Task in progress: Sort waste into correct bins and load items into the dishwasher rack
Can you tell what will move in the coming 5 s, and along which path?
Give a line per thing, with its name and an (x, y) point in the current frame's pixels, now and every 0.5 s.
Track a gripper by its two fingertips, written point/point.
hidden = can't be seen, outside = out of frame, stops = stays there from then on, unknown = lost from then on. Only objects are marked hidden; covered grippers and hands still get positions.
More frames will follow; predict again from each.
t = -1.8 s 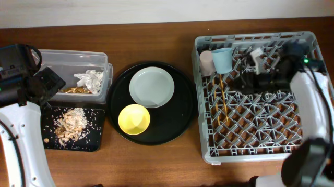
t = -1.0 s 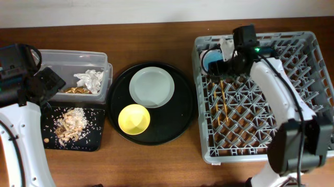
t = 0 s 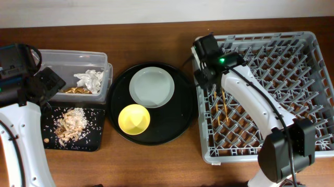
light blue cup: hidden hidden hidden (221, 64) (221, 64) (225, 65) (230, 67) (200, 76) (214, 71) (212, 90) (212, 90)
robot's right gripper: (205, 77)/(212, 74) (199, 66)/(202, 65) (233, 85)/(235, 85) (190, 69)/(202, 72) (205, 61)/(212, 63) (210, 63)/(213, 63) (228, 64)/(228, 64) (201, 76)/(201, 76) (220, 82)/(220, 82) (233, 90)/(234, 90) (156, 114)/(159, 111)

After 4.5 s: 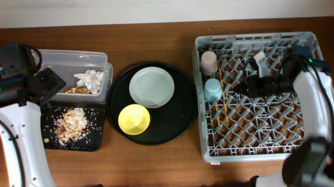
yellow bowl: (134, 119) (134, 119) (135, 119) (138, 120) (204, 107) (214, 113) (221, 117) (224, 121) stops
pale grey plate: (151, 87) (151, 87) (151, 87) (151, 87) (151, 87) (151, 87) (151, 87) (151, 87) (151, 87) (161, 71) (171, 52)
robot's right gripper: (233, 90)/(234, 90) (156, 114)/(159, 111) (119, 137)/(123, 130) (127, 132)/(127, 132) (219, 103)/(219, 103) (218, 105)/(218, 105) (233, 102)/(234, 113) (210, 87)/(232, 82) (167, 80)/(174, 77) (170, 88)/(176, 86) (199, 45)/(199, 44)

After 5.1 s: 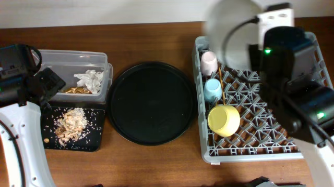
pale grey plate: (236, 33) (239, 54) (240, 69) stops
robot's left gripper: (30, 107)/(54, 84) (30, 107)/(54, 84) (30, 107)/(54, 84) (30, 107)/(54, 84) (30, 107)/(54, 84) (30, 107)/(54, 84) (30, 107)/(54, 84) (30, 107)/(54, 84) (30, 107)/(54, 84) (48, 107)/(82, 90) (60, 126)/(85, 114)
robot's right gripper: (269, 32)/(269, 32) (267, 61)/(267, 61) (251, 55)/(256, 53) (204, 44)/(232, 39) (202, 44)/(229, 38) (315, 147)/outside (241, 110)/(273, 105) (229, 116)/(256, 111) stops

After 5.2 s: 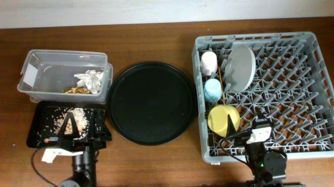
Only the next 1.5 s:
robot's left gripper: (70, 112)/(94, 108) (87, 121)/(112, 117) (81, 121)/(108, 117) (81, 121)/(108, 117)

